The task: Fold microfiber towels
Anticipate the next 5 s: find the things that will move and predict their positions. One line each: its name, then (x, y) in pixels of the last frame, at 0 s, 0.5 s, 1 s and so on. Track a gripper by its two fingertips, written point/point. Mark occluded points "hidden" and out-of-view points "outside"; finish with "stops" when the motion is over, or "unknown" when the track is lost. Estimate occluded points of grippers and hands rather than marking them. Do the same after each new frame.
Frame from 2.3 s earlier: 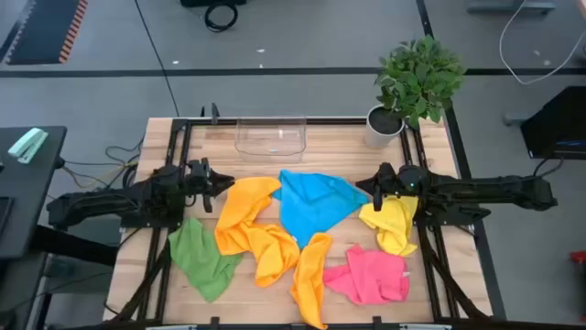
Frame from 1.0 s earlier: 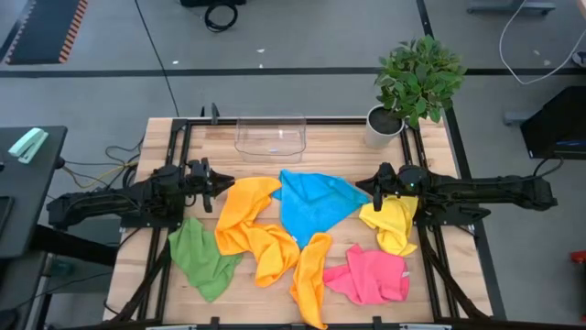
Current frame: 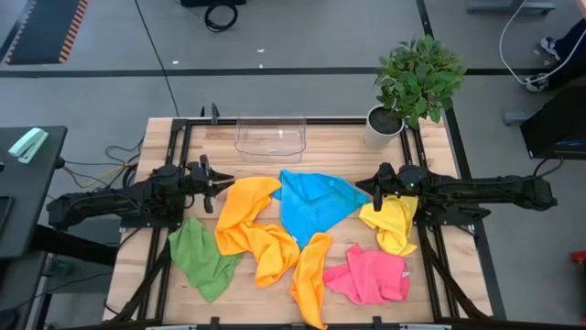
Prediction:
large orange microfiber towel: (254, 231) (254, 231) (254, 231) (254, 231) (254, 231) (254, 231) (254, 231) (251, 227) (236, 214) (228, 210) (226, 214)
robot's left gripper: (235, 177)/(235, 182) (235, 181)/(235, 183) (233, 171)/(233, 171) (232, 154)/(232, 154) (229, 214)/(229, 214) (253, 235)/(253, 237) (294, 273)/(294, 274) (278, 259)/(278, 259) (233, 243)/(233, 243) (233, 241)/(233, 241) (304, 220)/(304, 220)
robot's right gripper: (355, 185)/(356, 184) (355, 185)/(356, 184) (355, 177)/(355, 176) (351, 168)/(352, 167) (341, 196)/(341, 194) (346, 216)/(346, 215) (359, 243)/(359, 241) (363, 249)/(363, 247) (355, 235)/(355, 233) (347, 218)/(348, 217) (347, 221)/(347, 220)

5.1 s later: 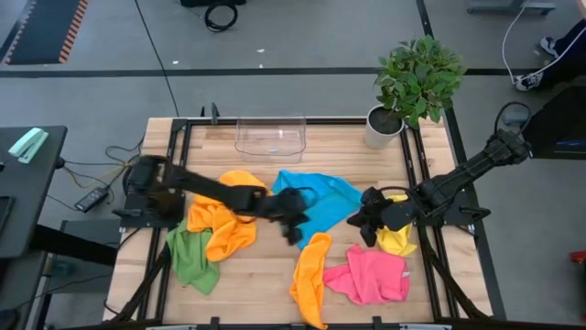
yellow microfiber towel: (392, 221) (392, 221) (392, 221) (392, 221) (392, 221) (387, 221) (381, 220) (375, 219) (371, 219) (366, 218) (364, 217)
large orange microfiber towel: (226, 214) (224, 214) (212, 212) (208, 210) stops
blue microfiber towel: (315, 203) (301, 203) (262, 211) (249, 213) (249, 213) (249, 213) (249, 213) (249, 212) (249, 212) (248, 212) (242, 204)
small orange microfiber towel: (310, 280) (310, 280) (310, 280) (310, 280) (310, 280) (310, 280) (310, 280) (310, 279) (308, 279) (307, 279) (273, 278)
robot's left gripper: (312, 218)/(312, 218) (298, 208)/(298, 208) (226, 208)/(226, 209) (248, 195)/(248, 195) (326, 217)/(326, 217) (371, 216)/(371, 216) (357, 212)/(357, 212) (330, 202)/(330, 202) (310, 244)/(310, 244) (308, 255)/(308, 255) (244, 260)/(244, 260)
robot's right gripper: (348, 224)/(348, 223) (356, 238)/(356, 236) (355, 229)/(355, 228) (352, 221)/(352, 220) (361, 215)/(362, 214) (369, 202)/(369, 201) (370, 203)/(370, 202) (370, 203)/(370, 202) (364, 203)/(364, 201) (359, 195)/(360, 194) (359, 194)/(359, 193)

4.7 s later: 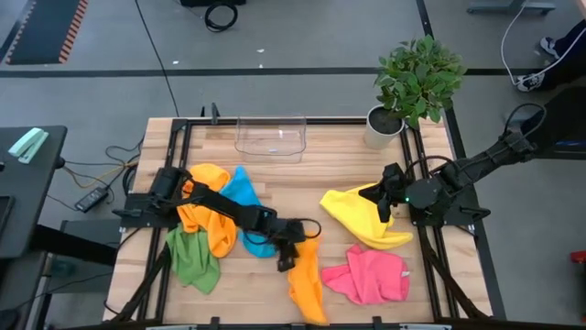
blue microfiber towel: (248, 212) (240, 203) stops
small orange microfiber towel: (307, 279) (259, 276) (236, 274) stops
pink microfiber towel: (369, 276) (369, 276) (369, 276) (369, 276) (369, 276) (369, 276) (357, 270) (303, 245) (267, 235) (259, 236) (259, 237)
robot's left gripper: (293, 259)/(293, 259) (215, 259)/(215, 259) (246, 257)/(246, 257) (317, 255)/(316, 259) (335, 272)/(326, 286) (330, 278)/(326, 285) (320, 262)/(319, 263) (274, 233)/(274, 233) (230, 232)/(230, 232) (233, 241)/(232, 251) (286, 221)/(287, 231)
robot's right gripper: (359, 194)/(359, 193) (359, 194)/(359, 193) (359, 194)/(359, 193) (359, 200)/(360, 199) (361, 201)/(361, 199) (361, 201)/(362, 199) (362, 201)/(362, 200) (360, 197)/(361, 195) (346, 196)/(347, 195) (363, 209)/(364, 208) (378, 207)/(379, 207)

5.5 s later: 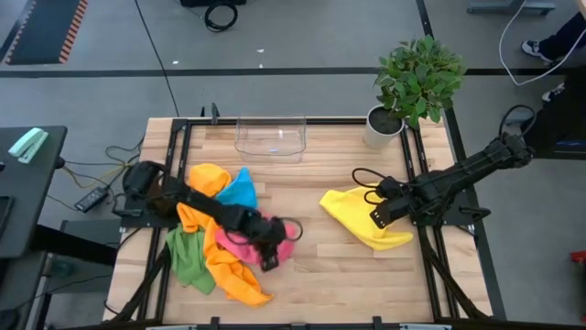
yellow microfiber towel: (364, 217) (364, 217) (364, 217) (364, 217) (365, 218) (366, 218) (366, 219) (366, 219) (362, 214) (342, 187) (325, 171)
small orange microfiber towel: (234, 273) (222, 282) stops
pink microfiber towel: (258, 237) (247, 262) stops
robot's left gripper: (274, 256)/(275, 257) (240, 288)/(241, 288) (262, 246)/(265, 257) (285, 217)/(290, 229) (316, 206)/(318, 219) (343, 201)/(340, 215) (352, 208)/(347, 220) (337, 197)/(333, 207) (332, 206)/(332, 207) (316, 175)/(316, 175) (282, 159)/(282, 160)
robot's right gripper: (383, 209)/(387, 206) (381, 210)/(390, 203) (386, 219)/(396, 211) (385, 222)/(392, 217) (380, 228)/(380, 228) (376, 233)/(376, 233) (376, 233)/(376, 233) (376, 234)/(376, 234) (377, 234)/(377, 234) (384, 191)/(384, 191) (370, 164)/(370, 164)

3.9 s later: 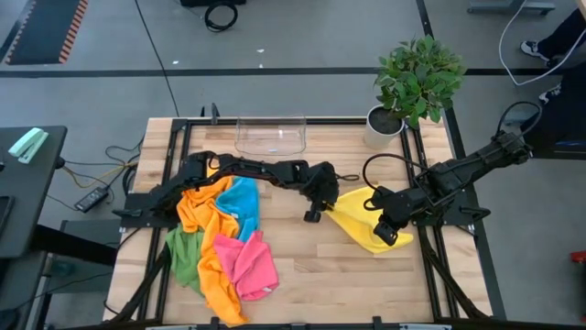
yellow microfiber towel: (366, 219) (346, 192) (325, 165) (325, 193) (326, 221) (326, 235) (325, 236) stops
robot's left gripper: (333, 206)/(332, 209) (319, 191)/(319, 191) (287, 147)/(287, 147) (297, 243)/(297, 243) (289, 251)/(289, 261) (278, 268)/(272, 277) (275, 250)/(269, 257) (278, 256)/(272, 261) (282, 267)/(276, 272) (281, 262)/(279, 265) (275, 267)/(275, 267)
robot's right gripper: (376, 234)/(376, 234) (383, 205)/(383, 205) (370, 150)/(370, 150) (375, 241)/(375, 241) (388, 268)/(388, 268) (386, 267)/(386, 266) (382, 266)/(382, 266) (379, 264)/(379, 264) (379, 264)/(379, 264) (379, 265)/(380, 264) (386, 274)/(386, 274)

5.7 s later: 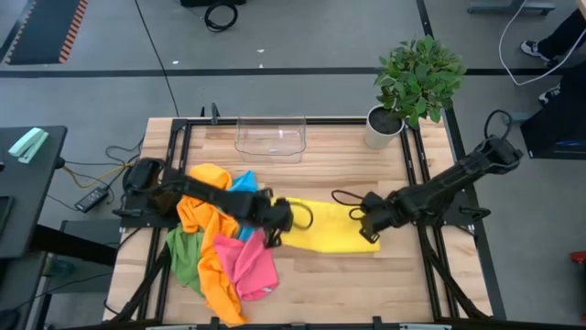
yellow microfiber towel: (326, 226) (324, 221) (323, 219) (323, 218) (324, 218) (326, 216) (329, 213) (331, 213) (331, 213) (328, 215) (325, 218)
robot's left gripper: (278, 219)/(278, 220) (278, 199)/(278, 199) (270, 192)/(272, 199) (277, 188)/(278, 192) (286, 203)/(286, 203) (277, 191)/(278, 191) (293, 186)/(294, 186) (293, 216)/(293, 216) (282, 222)/(282, 222) (274, 228)/(274, 228) (296, 221)/(296, 221)
robot's right gripper: (374, 220)/(374, 220) (378, 210)/(378, 210) (377, 208)/(379, 206) (369, 208)/(376, 205) (369, 221)/(369, 221) (376, 216)/(376, 215) (374, 213)/(374, 213) (370, 231)/(370, 231) (379, 234)/(379, 234) (382, 240)/(382, 240) (368, 236)/(368, 236)

